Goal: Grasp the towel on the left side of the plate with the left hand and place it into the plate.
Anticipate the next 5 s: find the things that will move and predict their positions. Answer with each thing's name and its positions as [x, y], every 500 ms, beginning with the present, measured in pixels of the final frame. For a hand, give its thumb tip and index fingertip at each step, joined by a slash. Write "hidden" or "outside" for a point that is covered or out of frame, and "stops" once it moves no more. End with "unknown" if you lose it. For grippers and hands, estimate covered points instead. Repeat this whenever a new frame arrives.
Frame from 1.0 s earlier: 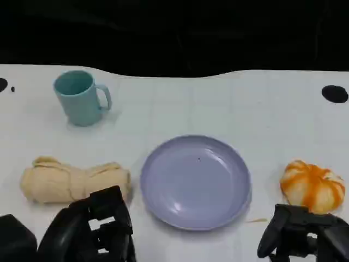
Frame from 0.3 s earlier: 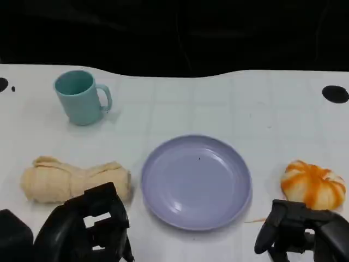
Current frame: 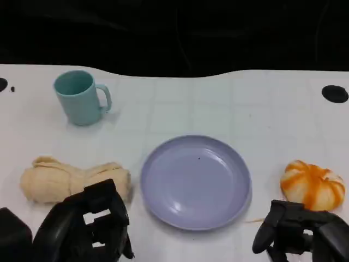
rolled beige towel: [76, 182] [76, 182] [76, 182] [76, 182] [77, 180] [79, 180] [80, 171] [110, 152] [158, 151] [184, 163] [191, 178]
left black robot hand: [132, 257]/[127, 223] [137, 212]/[138, 166] [104, 204]/[112, 132] [87, 199]/[100, 140] [79, 196]/[92, 162] [83, 198]/[97, 168] [87, 192]/[96, 158] [119, 173]/[127, 138] [164, 172]/[176, 135] [189, 184]/[199, 149] [195, 191]/[211, 139]
right black robot hand: [280, 261]/[255, 251] [279, 261]/[254, 249] [280, 261]/[254, 249] [280, 261]/[254, 249] [280, 261]/[254, 247] [277, 261]/[251, 248] [274, 261]/[247, 248] [275, 261]/[248, 250] stops

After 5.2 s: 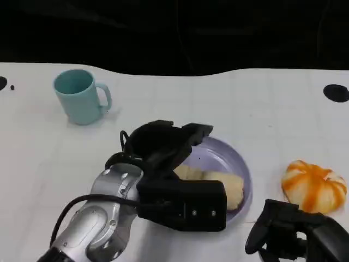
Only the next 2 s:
left black robot hand: [193, 193]/[212, 129] [180, 183]/[192, 122] [157, 165]/[171, 134] [135, 226]/[136, 187] [134, 251]/[123, 207]
right black robot hand: [274, 261]/[248, 252] [276, 261]/[250, 250] [278, 261]/[252, 249] [280, 261]/[253, 247] [282, 261]/[256, 246]

